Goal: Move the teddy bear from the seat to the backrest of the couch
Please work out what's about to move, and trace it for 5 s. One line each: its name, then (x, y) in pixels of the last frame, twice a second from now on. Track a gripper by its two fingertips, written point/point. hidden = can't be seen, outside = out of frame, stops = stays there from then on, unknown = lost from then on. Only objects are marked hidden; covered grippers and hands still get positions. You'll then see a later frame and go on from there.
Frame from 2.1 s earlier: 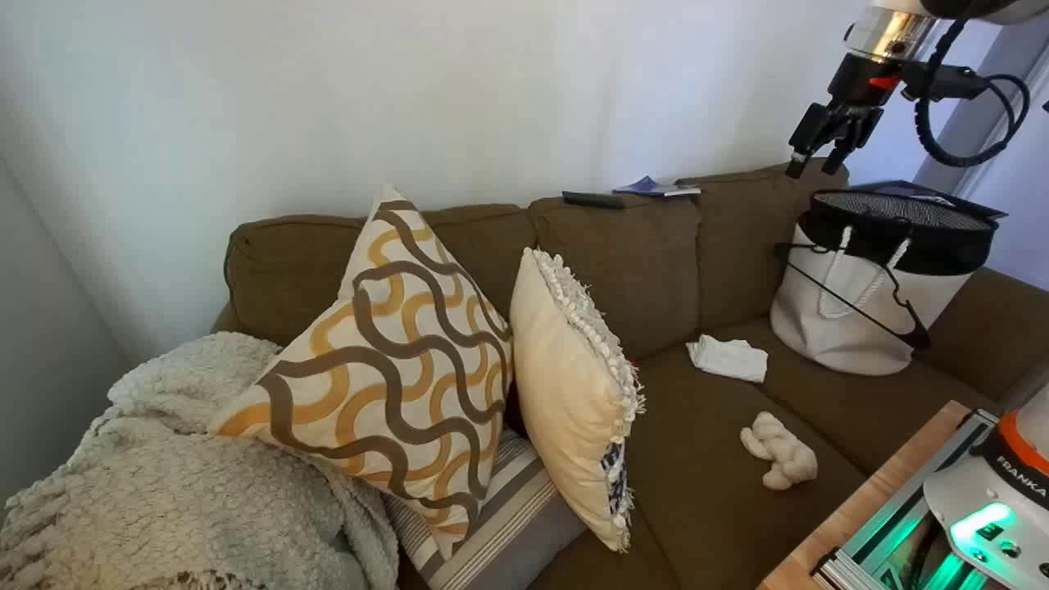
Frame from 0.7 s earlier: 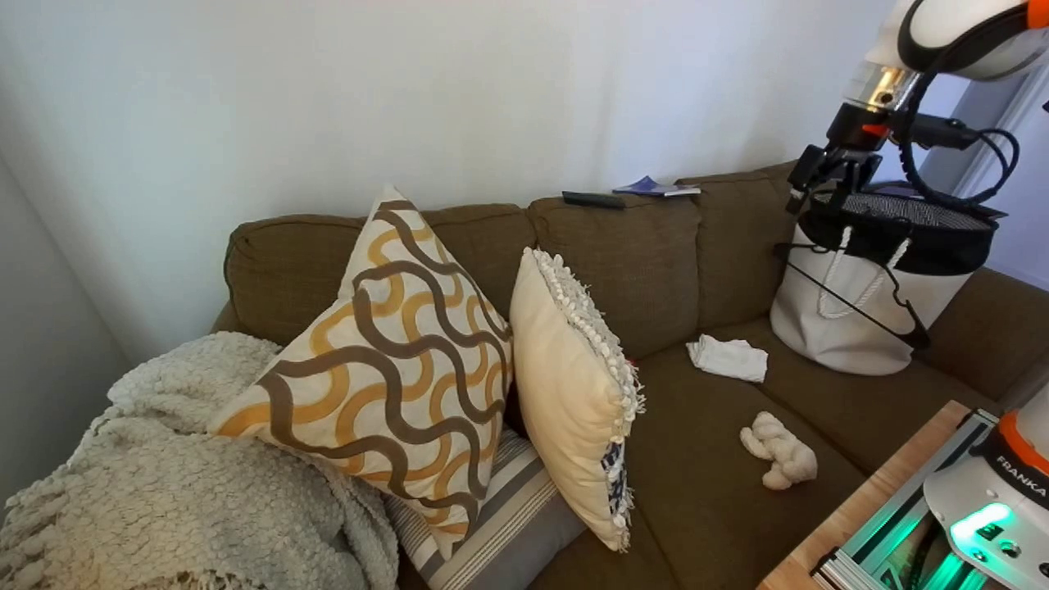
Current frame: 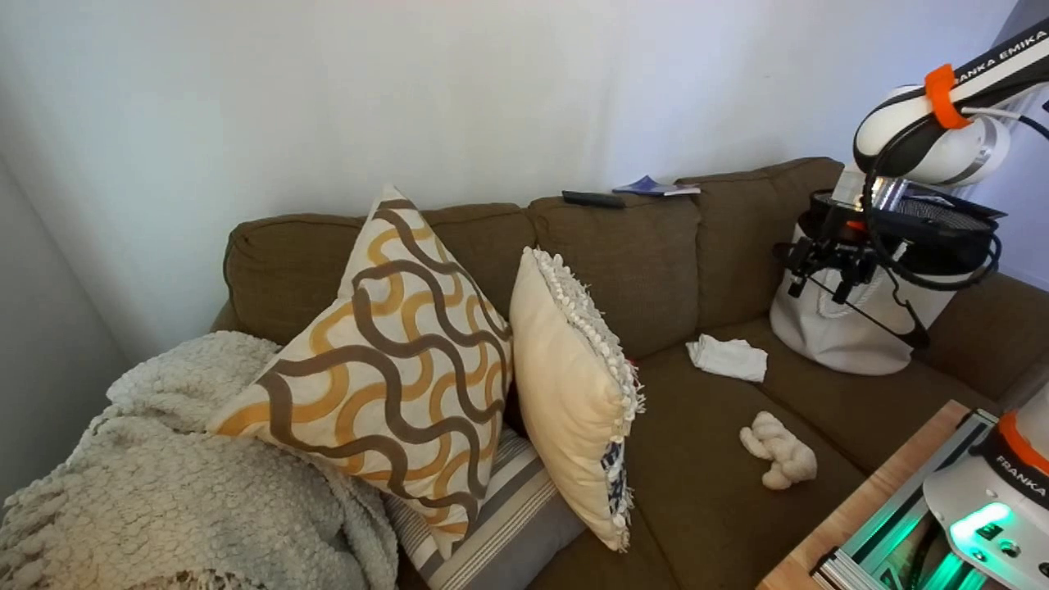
gripper: (836, 303)/(795, 298) (831, 315)/(789, 311) (826, 370)/(781, 368) (820, 401)/(777, 405) (803, 420)/(765, 428) (778, 420)/(760, 425) (778, 397)/(752, 404) (788, 413)/(752, 420) (790, 429)/(754, 435) (778, 433)/(761, 436) (774, 428)/(768, 429)

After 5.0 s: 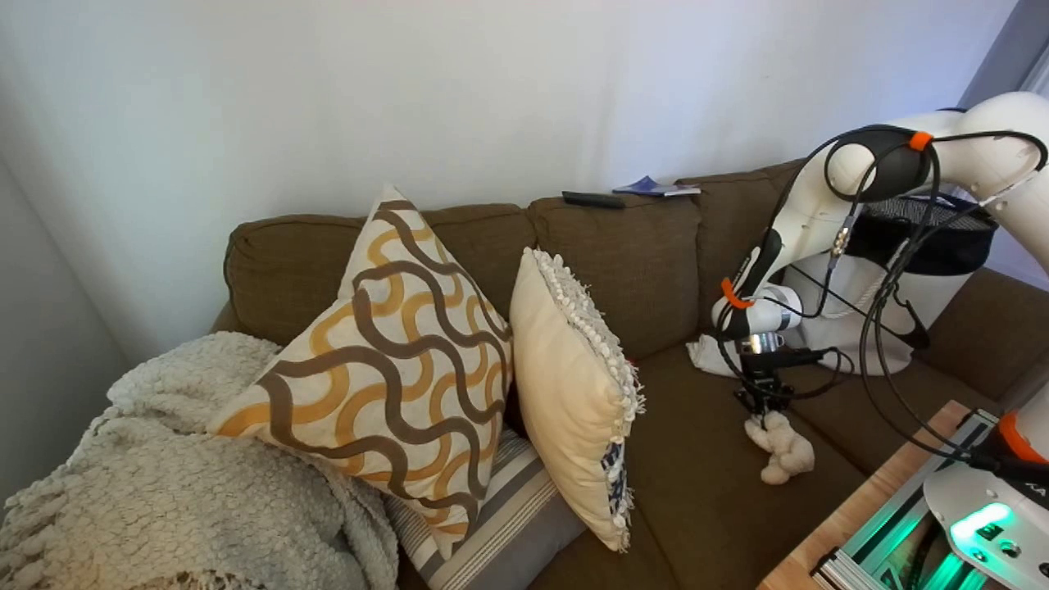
white teddy bear: (782, 447) (767, 381) (761, 319) (751, 288) (731, 206) (741, 171) (745, 150) (744, 129) (734, 132) (689, 158) (662, 169)
gripper: (774, 428)/(768, 429) (763, 359)/(757, 359) (766, 297)/(759, 296) (747, 274)/(740, 272) (750, 178)/(745, 174) (754, 164)/(748, 160) (775, 130)/(771, 125) (769, 118)/(767, 113) (760, 120)/(758, 114) (702, 145)/(701, 140) (682, 158)/(679, 149)

